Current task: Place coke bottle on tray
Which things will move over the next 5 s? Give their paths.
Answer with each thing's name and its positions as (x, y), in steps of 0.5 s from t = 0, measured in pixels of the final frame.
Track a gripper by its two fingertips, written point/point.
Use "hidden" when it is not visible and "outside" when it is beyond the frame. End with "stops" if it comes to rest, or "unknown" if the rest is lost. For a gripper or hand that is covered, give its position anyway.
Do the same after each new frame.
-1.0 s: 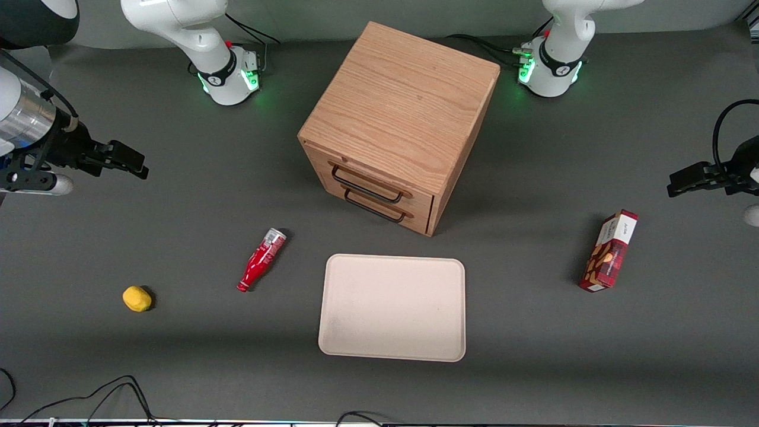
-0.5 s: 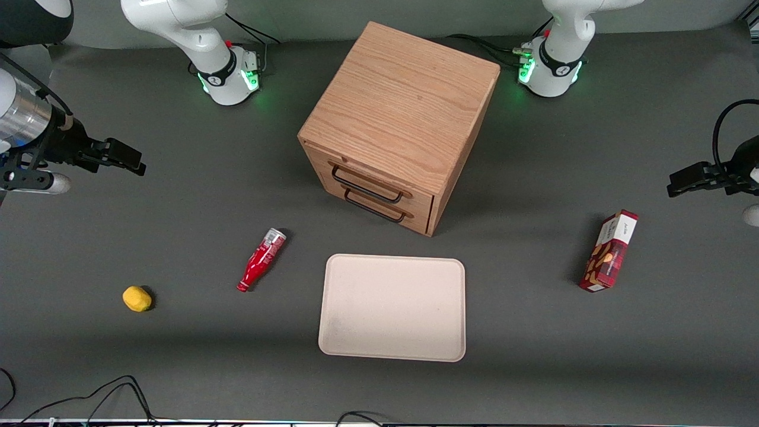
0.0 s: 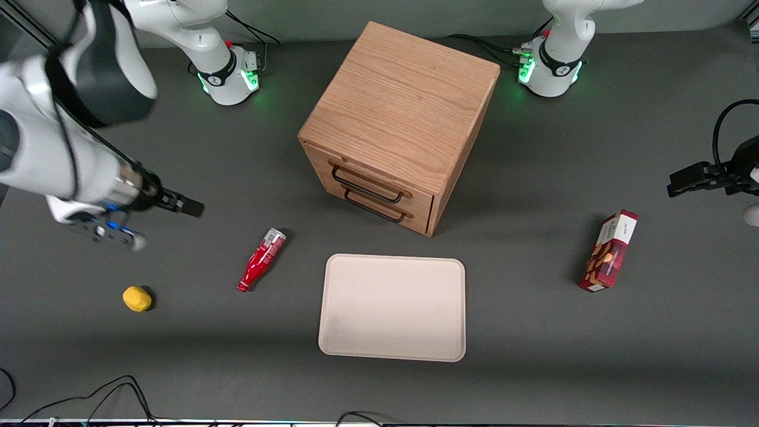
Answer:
red coke bottle: (262, 259) (262, 259) (262, 259) (262, 259) (262, 259) (242, 251) (213, 240) (170, 217) (248, 262) (319, 295) (334, 303)
gripper: (160, 196)/(198, 208) (233, 245)/(264, 262) (253, 256)/(280, 272) (253, 249)/(278, 263) (257, 251)/(272, 259) (257, 251)/(271, 259) (217, 236)/(233, 245) (161, 200)/(183, 210) (233, 250)/(256, 256) (316, 288)/(336, 290) (327, 296)/(346, 297)

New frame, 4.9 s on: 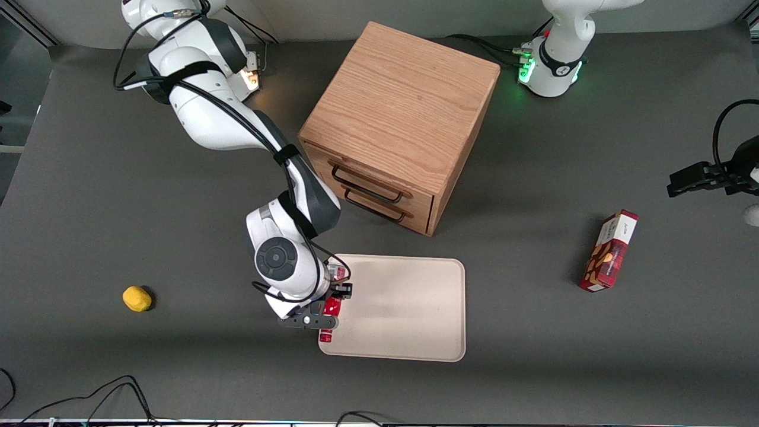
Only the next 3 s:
gripper: (324, 295)/(343, 296) (331, 299)/(349, 300) (326, 301)/(353, 302) (322, 303)/(354, 304) (293, 289)/(328, 292) (214, 244)/(253, 249) (122, 181)/(166, 185)

